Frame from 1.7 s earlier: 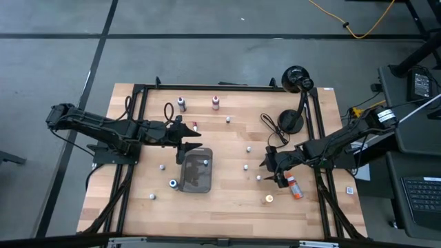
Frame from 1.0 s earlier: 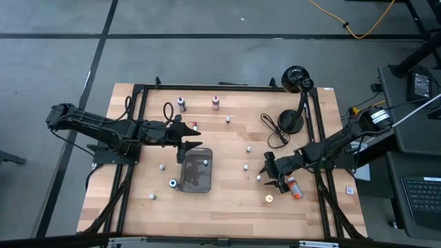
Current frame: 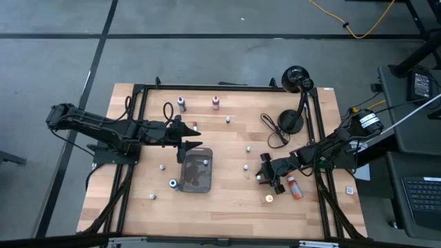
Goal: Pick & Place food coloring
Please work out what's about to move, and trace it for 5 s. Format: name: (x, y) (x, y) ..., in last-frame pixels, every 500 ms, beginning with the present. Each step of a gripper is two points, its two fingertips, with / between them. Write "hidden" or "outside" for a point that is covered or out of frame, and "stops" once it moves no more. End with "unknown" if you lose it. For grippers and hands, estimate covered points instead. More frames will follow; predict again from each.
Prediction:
small white-capped food coloring bottle: (258, 179) (260, 179) (258, 172) (243, 154) (220, 141) (205, 140) (203, 141) (203, 141) hidden hidden hidden
robot's left gripper: (201, 134)/(203, 142) (201, 134)/(203, 142) (201, 135)/(203, 143) (200, 135)/(200, 143) (196, 127)/(197, 135) (199, 131)/(200, 139) (203, 134)/(203, 143) (204, 135)/(205, 143) (205, 136)/(205, 138) (205, 136)/(205, 138) (203, 139)/(204, 141)
robot's right gripper: (260, 184)/(257, 176) (259, 181)/(258, 179) (258, 176)/(257, 173) (243, 157)/(243, 154) (218, 146)/(219, 143) (205, 143)/(206, 140) (203, 144)/(204, 141) (204, 144)/(204, 141) (204, 143)/(204, 140) (205, 146)/(207, 140) (217, 145)/(221, 133)

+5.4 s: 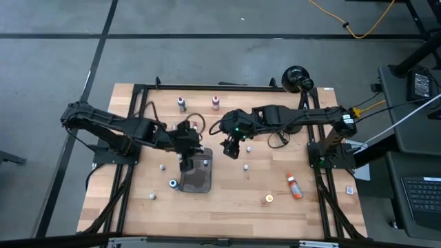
small white-capped food coloring bottle: (201, 149) hidden hidden hidden hidden hidden hidden hidden hidden (205, 169) (205, 169)
robot's left gripper: (203, 148)/(203, 150) (207, 163)/(208, 164) (207, 167)/(207, 169) (207, 167)/(207, 168) (206, 167)/(206, 168) (207, 167)/(207, 169) (206, 167)/(206, 170) (208, 161)/(208, 166) (206, 149)/(207, 154) (206, 144)/(206, 149) (205, 137)/(206, 141)
robot's right gripper: (221, 145)/(226, 132) (222, 145)/(226, 132) (227, 146)/(230, 133) (227, 146)/(230, 133) (227, 145)/(230, 132) (228, 144)/(231, 131) (228, 144)/(231, 131) (231, 144)/(235, 131) (246, 144)/(250, 131) (252, 153)/(257, 142) (255, 155)/(261, 145)

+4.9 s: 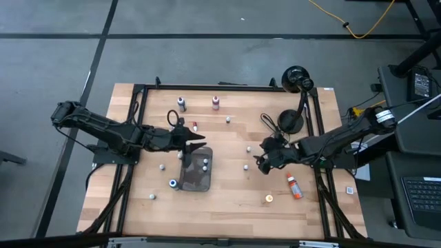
small white-capped food coloring bottle: (249, 149) (249, 149) (249, 149) (249, 149) (249, 149) (249, 149) (249, 149) (241, 143) (227, 134) (216, 130) (206, 131)
robot's left gripper: (206, 138)/(207, 142) (206, 137)/(207, 141) (206, 137)/(207, 141) (206, 137)/(207, 141) (206, 137)/(207, 141) (206, 137)/(207, 142) (206, 137)/(207, 142) (205, 134)/(206, 139) (202, 122)/(203, 131) (197, 123)/(197, 133) (192, 132)/(191, 142)
robot's right gripper: (254, 156)/(260, 146) (257, 154)/(263, 145) (257, 154)/(262, 144) (254, 154)/(258, 144) (249, 156)/(253, 146) (246, 155)/(249, 146) (247, 153)/(249, 150) (239, 149)/(240, 145) (223, 134)/(224, 131) (205, 138)/(206, 135) (193, 146)/(194, 142)

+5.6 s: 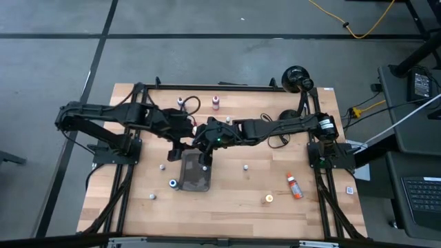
small white-capped food coloring bottle: (195, 131) (195, 131) (195, 131) (195, 131) hidden hidden hidden hidden hidden hidden (205, 172)
robot's left gripper: (196, 139)/(194, 148) (198, 137)/(197, 146) (198, 138)/(197, 142) (198, 139)/(198, 141) (197, 139)/(197, 140) (197, 146)/(197, 148) (197, 162)/(197, 163) (200, 172)/(200, 173) (205, 174)/(205, 176) (206, 171)/(206, 172) (206, 171)/(206, 172)
robot's right gripper: (192, 146)/(194, 142) (193, 146)/(194, 142) (194, 146)/(195, 143) (195, 147)/(196, 142) (199, 152)/(202, 141) (212, 145)/(217, 132) stops

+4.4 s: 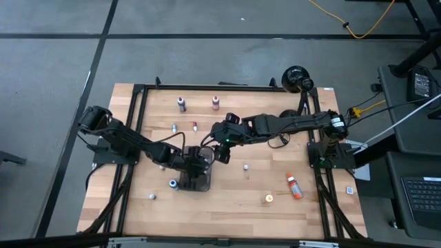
robot's left gripper: (205, 171)/(205, 172) (206, 171)/(205, 172) (207, 171)/(206, 172) (207, 173)/(207, 174) (206, 173)/(205, 178) (202, 162)/(202, 168) (202, 146)/(202, 152) (200, 138)/(200, 144) stops
robot's right gripper: (213, 147)/(218, 133) (214, 147)/(217, 133) (214, 147)/(217, 133) (214, 147)/(218, 133) (215, 147)/(219, 133) (221, 142)/(226, 128) (246, 144)/(250, 131) (253, 160)/(256, 148) (257, 170)/(257, 158) (257, 171)/(256, 158) (252, 171)/(251, 159)

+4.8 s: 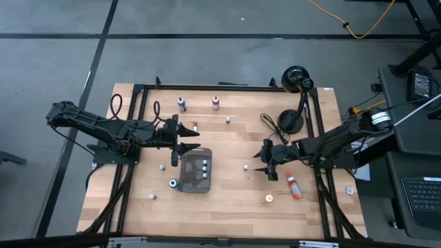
small white-capped food coloring bottle: (246, 168) (246, 168) (246, 168) (246, 168) (246, 168) (246, 168) (245, 165) (240, 169) (229, 161) (220, 145) (217, 143)
robot's right gripper: (255, 170)/(254, 158) (249, 173)/(248, 161) (244, 176)/(243, 164) (246, 175)/(245, 164) (246, 174)/(246, 163) (246, 172)/(246, 164) (245, 169)/(245, 165) (241, 171)/(241, 168) (226, 164)/(226, 160) (217, 149)/(217, 145) (213, 147)/(213, 143)

